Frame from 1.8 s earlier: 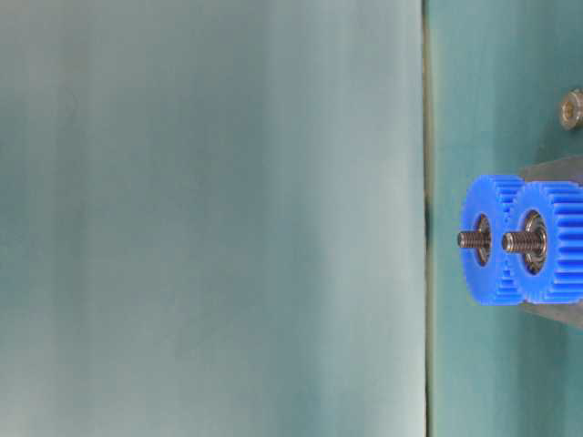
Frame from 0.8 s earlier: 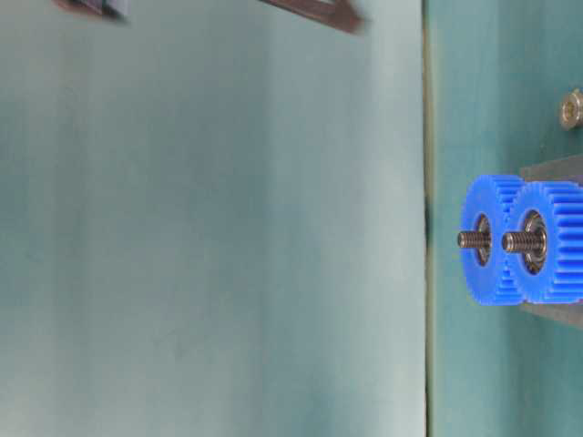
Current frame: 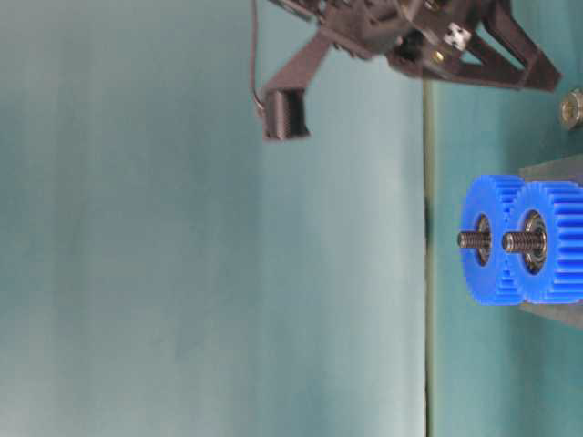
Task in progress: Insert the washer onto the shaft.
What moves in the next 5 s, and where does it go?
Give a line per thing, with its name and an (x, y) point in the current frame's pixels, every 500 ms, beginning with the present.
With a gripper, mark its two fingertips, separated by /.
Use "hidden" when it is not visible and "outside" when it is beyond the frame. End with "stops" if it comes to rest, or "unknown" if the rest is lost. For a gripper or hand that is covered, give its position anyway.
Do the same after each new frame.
metal washer: (573, 109) (573, 109) (573, 110) (553, 116) (492, 157) (434, 213) (454, 241) (455, 240) (462, 241) (475, 241) (481, 240)
robot's right gripper: (581, 92)/(541, 91) outside/(571, 105) outside/(581, 110) outside (489, 168)/(475, 165) (468, 222)/(456, 216) (492, 247)/(477, 241) (494, 243)/(479, 237) (503, 245)/(487, 239) (508, 245)/(493, 239) (466, 225)/(434, 211)

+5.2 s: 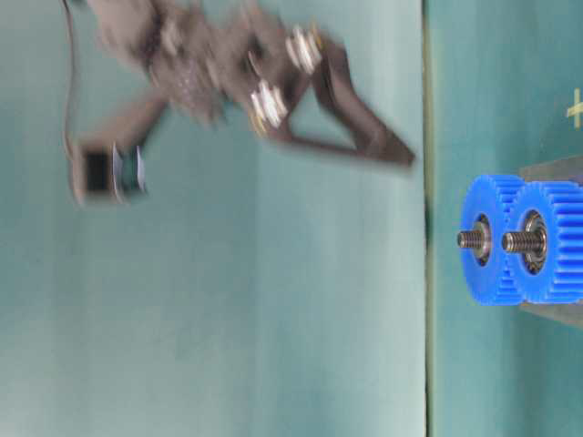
metal washer: hidden hidden hidden hidden hidden (573, 108) (485, 194) (495, 234) (505, 240) (506, 244) (515, 245)
robot's right gripper: (450, 162)/(423, 159) outside/(552, 79) outside outside outside outside (527, 199)/(509, 196) (540, 239)/(521, 234) (553, 243)/(533, 236) (550, 248)/(530, 241) (559, 248)/(538, 241)

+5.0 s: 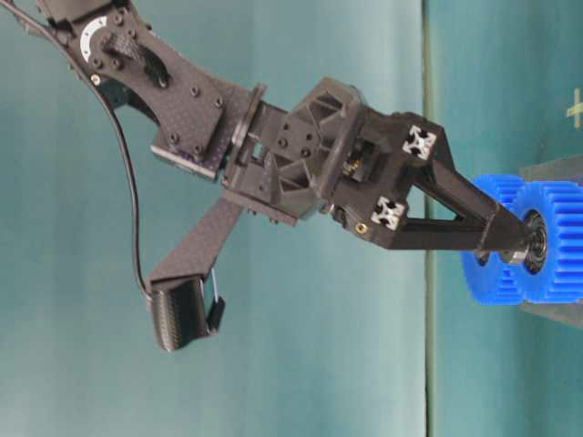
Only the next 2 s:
metal washer: (516, 245) (522, 244) (528, 243) (533, 242) (533, 242)
robot's right gripper: (560, 248)/(538, 241) (571, 260)/(523, 243) (469, 227)/(437, 220) (356, 111)/(345, 123) outside/(322, 19)

